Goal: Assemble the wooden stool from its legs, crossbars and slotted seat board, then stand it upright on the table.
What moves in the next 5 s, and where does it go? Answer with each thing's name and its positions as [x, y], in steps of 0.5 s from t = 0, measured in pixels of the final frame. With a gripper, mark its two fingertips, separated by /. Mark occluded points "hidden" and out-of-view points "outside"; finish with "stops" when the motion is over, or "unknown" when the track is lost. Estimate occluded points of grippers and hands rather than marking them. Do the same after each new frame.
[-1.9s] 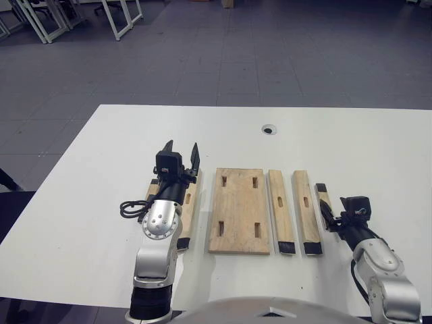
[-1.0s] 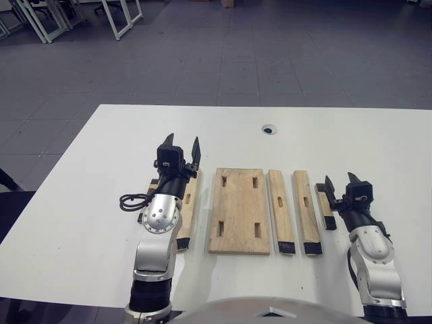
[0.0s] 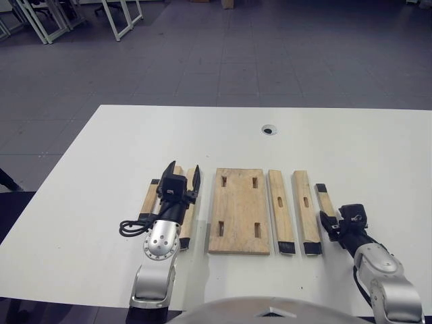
short wooden crossbar with black ends: [326, 206] [303, 154] [273, 126] [246, 130] [241, 133] [237, 136] [177, 153] [152, 180] [150, 180] [152, 181] [154, 181]
left gripper: [175, 161]/[198, 165] [199, 140]/[218, 137] [225, 125]/[241, 119] [241, 123]/[254, 116] [235, 124]/[246, 119] [229, 125]/[238, 121] [170, 141]/[179, 139] [143, 168]/[152, 166] [141, 169]/[151, 168] [144, 169]/[154, 169] [147, 169]/[157, 169]
right gripper: [321, 211]/[340, 208] [302, 164]/[315, 157] [276, 140]/[286, 129] [254, 146]/[263, 132] [253, 151]/[263, 135] [252, 155]/[263, 138] [263, 153]/[278, 133] [268, 158]/[284, 140] stops

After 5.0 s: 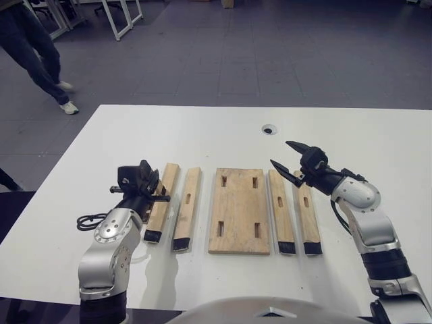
short wooden crossbar with black ends: [154, 181] [151, 179] [151, 179] [151, 179] [151, 179] [151, 179] [151, 179] [189, 126] [228, 74] [259, 84] [263, 90]
wooden stool leg: [162, 202] [162, 202] [162, 202] [162, 202] [162, 202] [162, 202] [162, 202] [206, 153] [250, 103] [285, 114] [288, 121]
left gripper: [147, 169]/[157, 169] [125, 115]/[143, 115] [126, 114]/[142, 113] [134, 129]/[150, 128] [101, 67]/[124, 67] [125, 145]/[148, 145] [148, 222]/[173, 223] [186, 177]/[206, 178] [223, 132]/[239, 132] [247, 146]/[259, 148] [248, 151]/[261, 155]
right gripper: [270, 159]/[286, 142] [269, 160]/[284, 142] [268, 160]/[283, 142] [267, 161]/[283, 143] [267, 165]/[282, 148] [268, 164]/[283, 147] [269, 163]/[283, 146] [271, 152]/[284, 143] [273, 140]/[284, 140] [281, 120]/[271, 134] [273, 123]/[265, 127]

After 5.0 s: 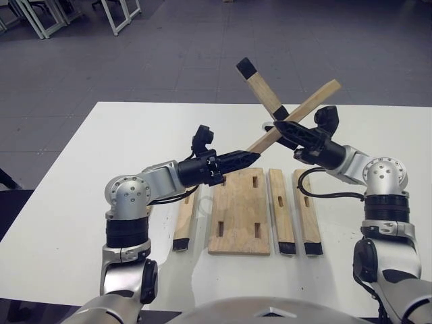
short wooden crossbar with black ends: [263, 90] [270, 87] [277, 84] [275, 107] [269, 116] [265, 128] [267, 138] [260, 133] [255, 144] stops
wooden stool leg: [288, 121] [294, 121] [300, 121] [302, 131] [298, 138] [296, 146] [296, 153] [290, 144] [287, 151] [287, 149] [287, 147]
wooden stool leg: [187, 209] [187, 209] [187, 209] [187, 209] [186, 208] [181, 207] stops
slotted wooden seat board: [239, 211] [239, 211] [239, 211] [239, 211] [237, 211] [230, 209] [231, 207] [235, 200] stops
left gripper: [248, 151]/[261, 155] [236, 147]/[246, 153] [224, 143]/[232, 150] [202, 195]/[219, 212] [205, 211]/[217, 227] [200, 201]/[207, 211] [201, 197]/[207, 206] [207, 194]/[213, 202] stops
right gripper: [273, 123]/[265, 127] [277, 123]/[270, 126] [281, 122]/[276, 125] [278, 139]/[284, 136] [274, 148]/[278, 144] [272, 158]/[276, 152] [274, 165]/[278, 158] [268, 159]/[275, 151] [265, 168]/[274, 158] [266, 166]/[274, 157] [267, 164]/[275, 155]

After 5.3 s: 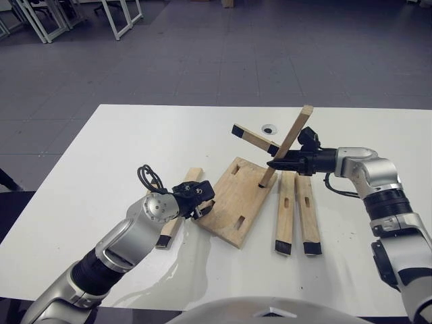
short wooden crossbar with black ends: [257, 140] [255, 138] [255, 138] [255, 138] [256, 138] [257, 138] [245, 128] [241, 115] stops
wooden stool leg: [287, 146] [286, 144] [286, 144] [286, 144] [287, 144] [289, 144] [275, 130] [269, 116] stops
slotted wooden seat board: [237, 202] [236, 201] [236, 201] [236, 201] [237, 201] [238, 202] [234, 189] [234, 176] stops
wooden stool leg: [308, 213] [308, 213] [308, 213] [308, 213] [308, 213] [308, 213] [308, 213] [309, 212] [317, 210] [327, 205] [329, 193]
left gripper: [209, 194]/[215, 202] [209, 194]/[215, 202] [209, 194]/[215, 202] [209, 194]/[215, 202] [209, 194]/[216, 202] [211, 194]/[217, 202] [207, 186]/[214, 192] [206, 173]/[217, 177] [188, 161]/[210, 165] stops
right gripper: [267, 163]/[275, 154] [269, 173]/[280, 159] [309, 76]/[326, 73] [282, 38]/[301, 37] [284, 19]/[301, 19] [298, 0]/[313, 0] [310, 159]/[329, 155] [301, 211]/[318, 200] [308, 221]/[324, 207] [318, 211]/[337, 201] [325, 209]/[345, 203]

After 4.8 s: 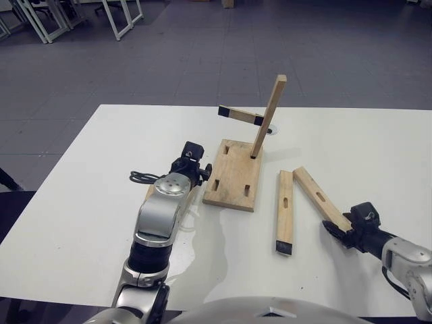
short wooden crossbar with black ends: [241, 115] [241, 115] [241, 115] [241, 115] [241, 115] [241, 115] [241, 115] [241, 115] [241, 115] [241, 117] [246, 125]
slotted wooden seat board: [234, 176] [234, 176] [234, 176] [234, 176] [234, 176] [234, 176] [234, 176] [234, 176] [234, 176] [237, 177] [250, 186]
wooden stool leg: [327, 206] [332, 174] [279, 54] [236, 111] [229, 128] [231, 137] [227, 141] [209, 138] [191, 134] [182, 133] [192, 138]
left gripper: [187, 159]/[210, 163] [186, 156]/[210, 160] [229, 132]/[250, 136] [243, 124]/[259, 123] [251, 138]/[266, 141] [249, 145]/[262, 146] [240, 149]/[253, 151] [220, 145]/[235, 150] [201, 142]/[217, 148] [190, 141]/[206, 149] [200, 145]/[214, 155]
right gripper: [323, 221]/[343, 213] [329, 191]/[347, 188] [288, 105]/[304, 100] [266, 157]/[274, 146] [263, 170]/[269, 156] [264, 175]/[269, 161] [261, 177]/[267, 167] [253, 174]/[260, 177] [244, 171]/[253, 186] [240, 174]/[251, 194] [252, 190]/[267, 203]

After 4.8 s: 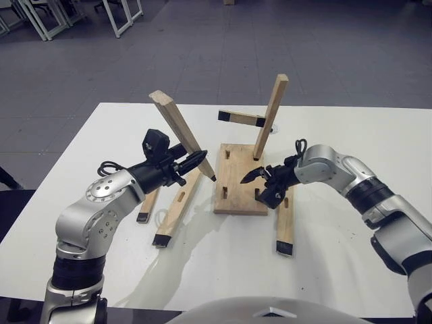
short wooden crossbar with black ends: [242, 119] [252, 134] [255, 140] [254, 140] [252, 140] [249, 140] [246, 140] [249, 140] [252, 140] [255, 143] [257, 145]
wooden stool leg: [271, 117] [281, 127] [283, 131] [282, 130] [280, 130] [277, 130] [273, 130] [275, 128] [277, 127] [281, 130] [284, 130]
slotted wooden seat board: [242, 180] [262, 196] [269, 203] [269, 202] [268, 202] [267, 202] [265, 202] [268, 201] [271, 199] [274, 201] [277, 202]
wooden stool leg: [286, 213] [304, 212] [312, 212] [312, 211] [312, 211] [312, 211] [312, 211] [316, 209] [320, 207] stops
wooden stool leg: [184, 135] [204, 143] [214, 146] [213, 148] [213, 148] [216, 147] [219, 146] [222, 145] [225, 144] [228, 147] [232, 147]
left gripper: [190, 142]/[207, 152] [214, 148]/[225, 159] [225, 150]/[233, 160] [225, 151]/[232, 161] [225, 152]/[231, 162] [226, 152]/[233, 162] [227, 151]/[234, 163] [229, 151]/[237, 162] [232, 151]/[240, 161] [235, 153]/[244, 164] [239, 153]/[247, 164]
right gripper: [240, 182]/[256, 198] [269, 201]/[284, 212] [280, 207]/[295, 216] [280, 207]/[294, 215] [272, 189]/[285, 190] [260, 160]/[269, 148] [248, 130]/[252, 106] [237, 89]/[248, 68] [227, 49]/[244, 30] [242, 118]/[250, 105] [249, 139]/[253, 127]

